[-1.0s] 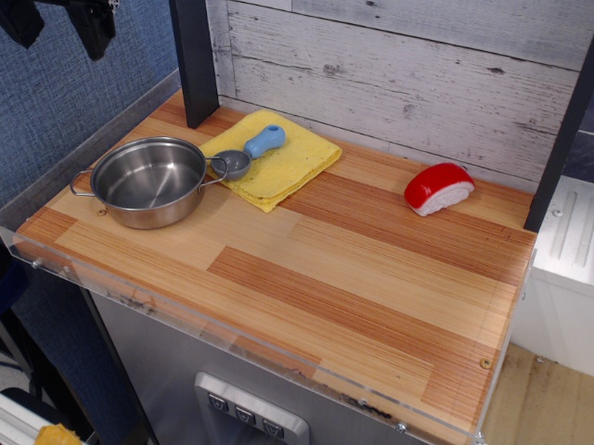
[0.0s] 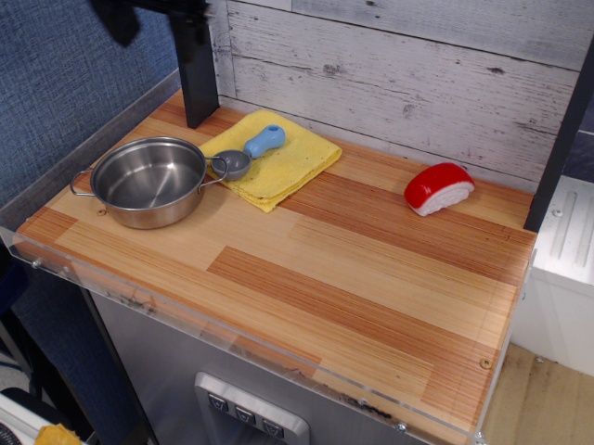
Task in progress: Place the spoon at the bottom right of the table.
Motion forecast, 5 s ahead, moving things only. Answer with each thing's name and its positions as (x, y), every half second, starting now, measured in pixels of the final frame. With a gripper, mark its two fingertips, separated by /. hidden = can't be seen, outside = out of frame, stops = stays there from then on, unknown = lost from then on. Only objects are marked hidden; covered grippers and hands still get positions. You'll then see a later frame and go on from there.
gray spoon with blue handle: (249, 152) (249, 152) (249, 152) (249, 152) (249, 152) (249, 154) (253, 146) (262, 101) (288, 80) (344, 144) (382, 240)
black robot gripper: (125, 45)/(187, 61) (174, 68)/(228, 87) (212, 102)/(262, 121) (230, 125)/(272, 141) (239, 144)/(266, 156) (241, 147)/(262, 156) (246, 138)/(266, 146) (255, 94)/(277, 101) (279, 72)/(303, 81) (338, 133)/(362, 146) (379, 230)/(405, 247)

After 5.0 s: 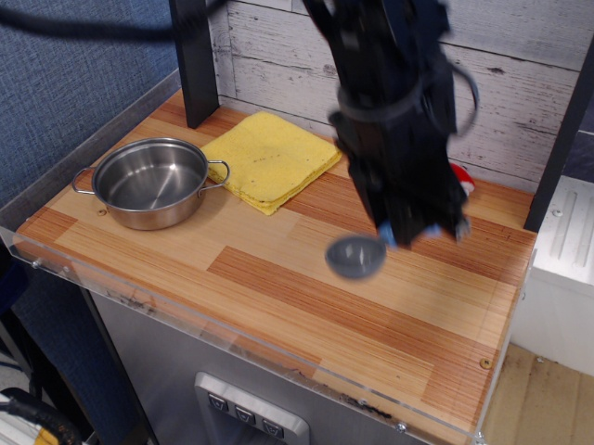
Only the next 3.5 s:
gray spoon with blue handle: (382, 240) (382, 314) (383, 342) stops
black robot gripper: (379, 230)/(405, 247) (379, 303)/(403, 322) (378, 333)/(402, 352) (361, 297)/(414, 339) (348, 237)/(411, 282) (313, 171)/(386, 214) (284, 146)/(358, 184) (284, 146)/(358, 184)

